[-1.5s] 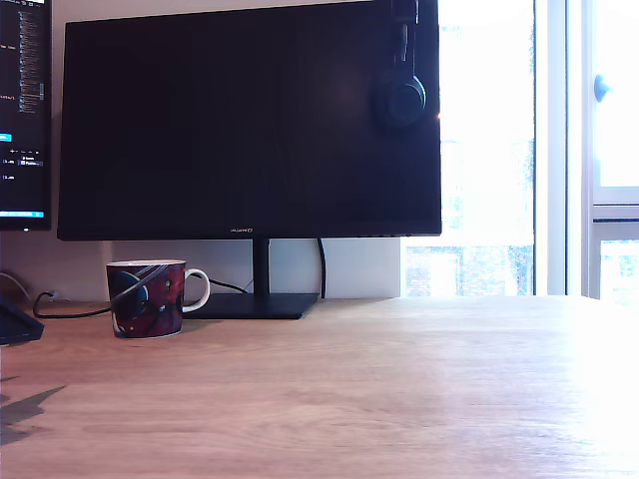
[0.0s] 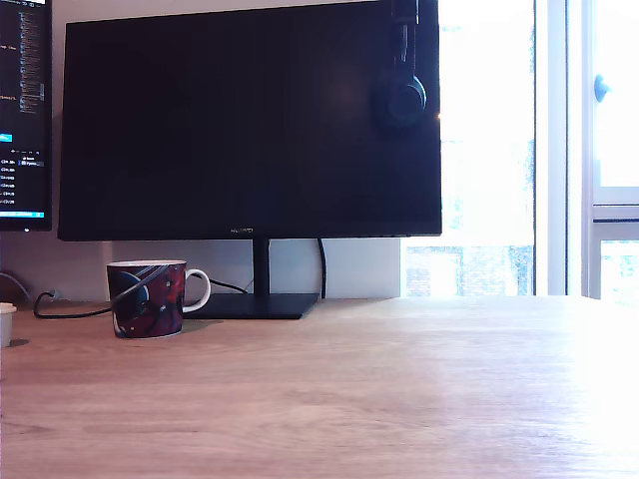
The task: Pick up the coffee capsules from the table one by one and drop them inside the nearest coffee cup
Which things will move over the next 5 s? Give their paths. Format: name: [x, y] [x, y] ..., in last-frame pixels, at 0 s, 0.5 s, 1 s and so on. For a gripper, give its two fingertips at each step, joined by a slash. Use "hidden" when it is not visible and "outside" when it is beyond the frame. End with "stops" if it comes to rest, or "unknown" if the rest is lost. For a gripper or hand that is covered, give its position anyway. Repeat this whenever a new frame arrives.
gripper: outside outside outside outside outside outside outside outside outside/[22, 320] outside/[18, 332] outside/[3, 333]

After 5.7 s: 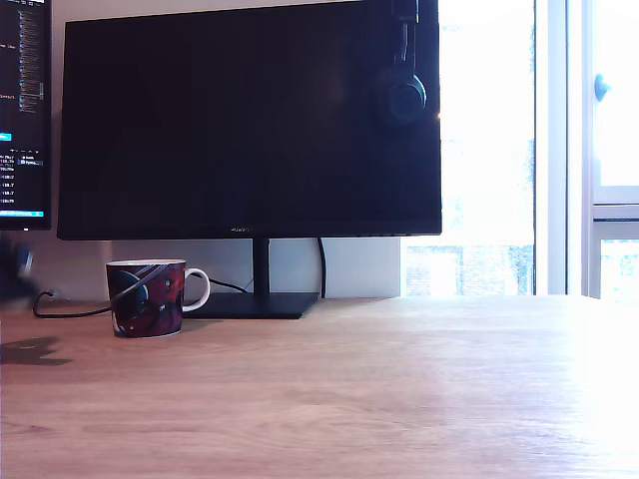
cream cup-shaped coffee capsule: [10, 290] [82, 229] [103, 226] [123, 201] [137, 216] [147, 229] hidden hidden hidden hidden hidden
mint green cup-shaped coffee capsule: hidden hidden hidden hidden hidden hidden [547, 422] [504, 401] [460, 379] [425, 362] [425, 362]
gripper: [15, 298]/[35, 295] [83, 242]/[102, 238] [106, 239]/[124, 235] [123, 218]/[140, 215] [137, 231]/[154, 227] [146, 247]/[163, 243] [139, 244]/[172, 237] [155, 230]/[195, 220] [179, 237]/[190, 233] [167, 169]/[167, 169] [130, 165]/[131, 165]

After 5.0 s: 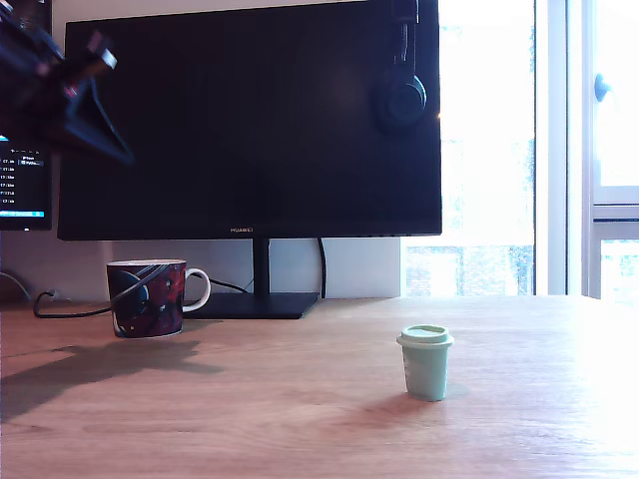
gripper: [130, 165]/[131, 165] [114, 165]/[115, 165] [131, 153]/[131, 153] [176, 143]/[176, 143] [199, 170]/[199, 169] [189, 198]/[189, 198] [203, 246]/[229, 237] [239, 261]/[288, 255] [273, 315]/[326, 321] [345, 310]/[406, 314] [394, 340]/[458, 350]

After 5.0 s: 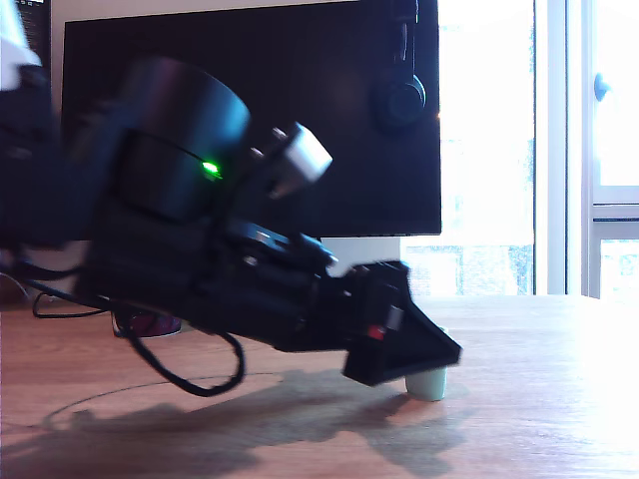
mint green cup-shaped coffee capsule: [425, 362] [425, 362] [427, 362] [420, 332] [383, 263] [290, 222] [184, 210] [118, 210] [110, 207] [121, 199] [133, 202]
gripper: [394, 340]/[458, 350] [416, 360]/[481, 370] [428, 373]/[464, 380] [433, 374]/[457, 379] [387, 278]/[408, 276] [295, 225]/[312, 221] [175, 223]/[193, 219] [103, 226]/[122, 222] [96, 230]/[117, 227] [111, 194]/[130, 190] [131, 212]/[150, 208]

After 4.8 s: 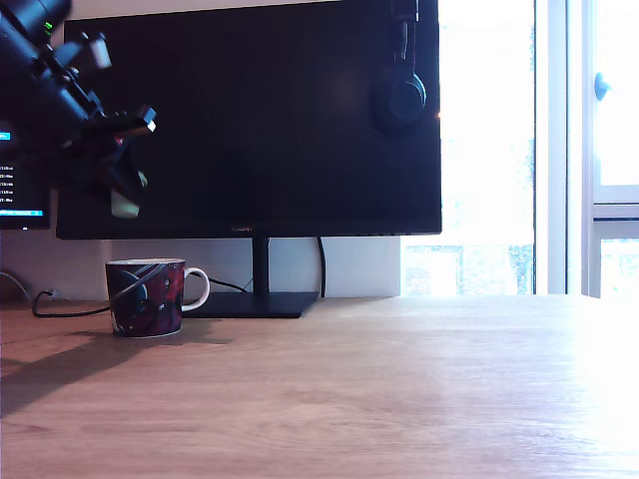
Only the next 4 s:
mint green cup-shaped coffee capsule: [128, 194] [142, 215] [141, 237] [143, 234] hidden hidden hidden hidden hidden
gripper: [124, 208]/[143, 204] [138, 230]/[157, 226] [136, 253]/[155, 250] [137, 251]/[156, 247] [126, 251]/[174, 242] [140, 208]/[165, 202] [95, 154]/[95, 154] outside outside

